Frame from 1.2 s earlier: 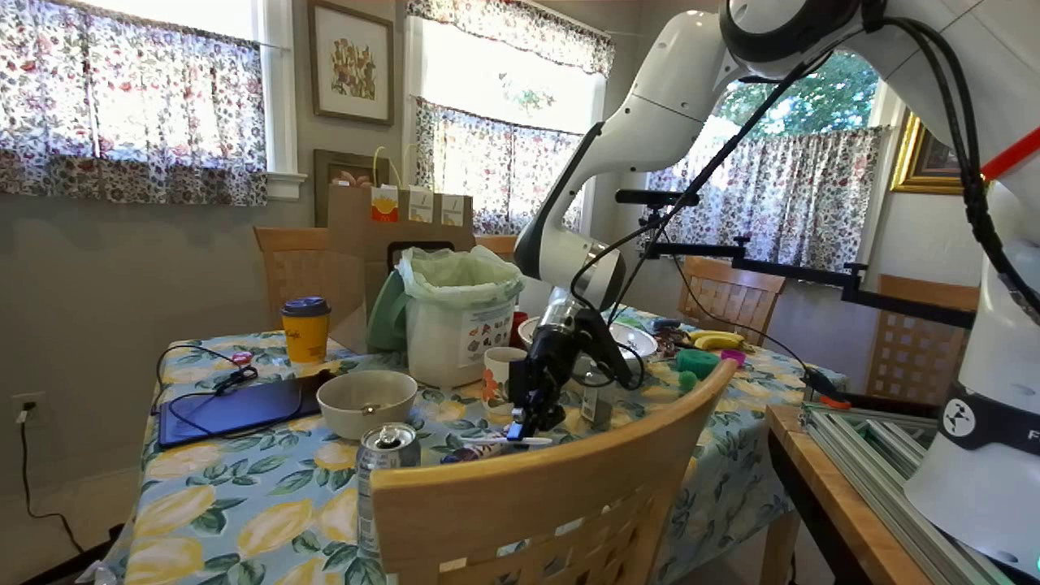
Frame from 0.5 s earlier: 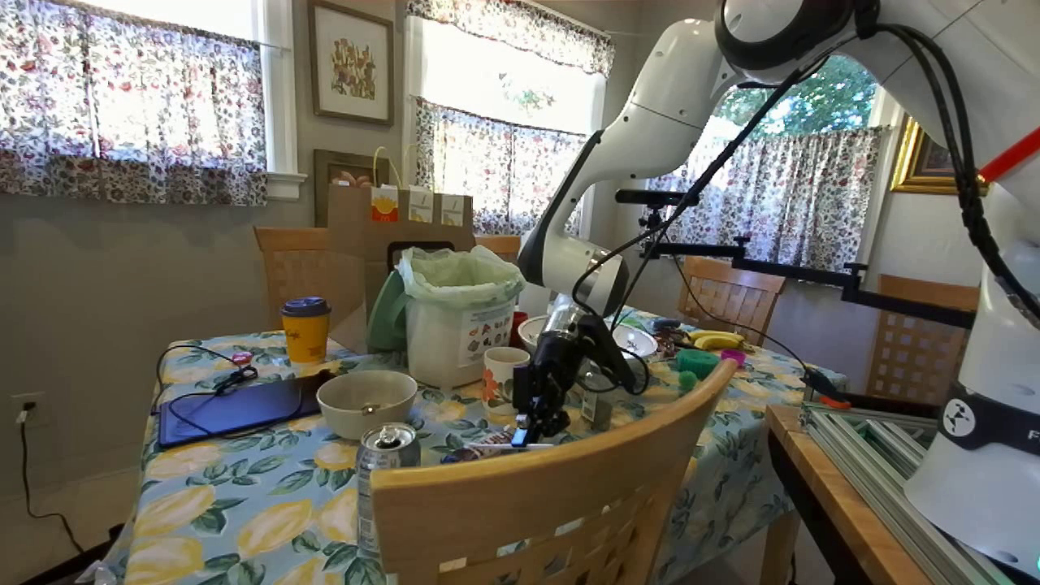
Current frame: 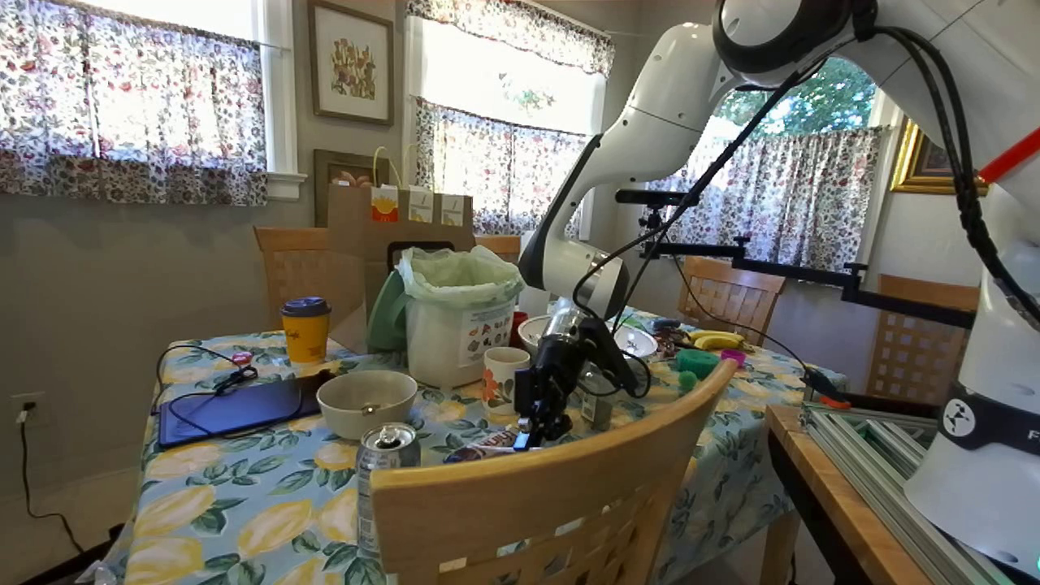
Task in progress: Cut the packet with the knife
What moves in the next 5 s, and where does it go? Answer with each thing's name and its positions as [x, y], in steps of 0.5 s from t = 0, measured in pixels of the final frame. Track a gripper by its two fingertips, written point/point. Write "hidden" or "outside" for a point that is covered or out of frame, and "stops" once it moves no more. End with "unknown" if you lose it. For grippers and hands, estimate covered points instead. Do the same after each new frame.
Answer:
white plastic knife: [510, 449] [511, 447] [511, 445] [512, 442] [521, 420] [529, 399] [534, 360] [531, 339] [527, 329] [522, 327] [522, 338]
gripper: [527, 457]/[522, 451] [528, 459]/[523, 453] [529, 458]/[524, 452] [524, 450]/[519, 445] [523, 448]/[518, 442] [546, 416]/[542, 412] [550, 362]/[547, 358] [549, 338]/[544, 334] [546, 330]/[540, 325] [536, 327]/[530, 322] [533, 338]/[527, 334]

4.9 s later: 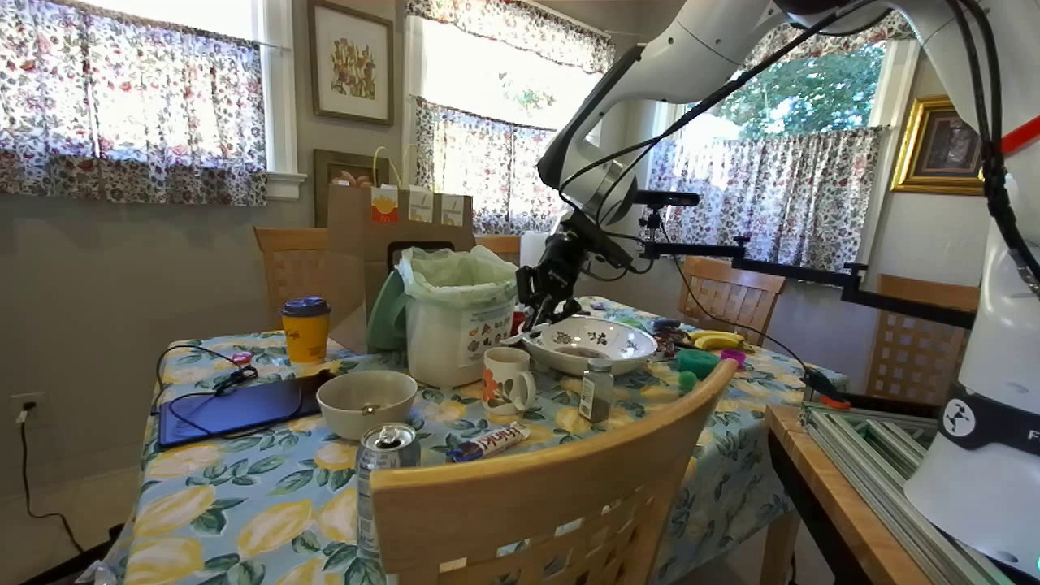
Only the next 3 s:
white plastic knife: [522, 336] [523, 350] [520, 356] [514, 365] hidden hidden hidden
gripper: [534, 336]/[528, 332] [529, 352]/[523, 348] [523, 359]/[516, 356] [531, 361]/[504, 346] [544, 341]/[501, 320] [551, 316]/[510, 308] [553, 273]/[520, 272]

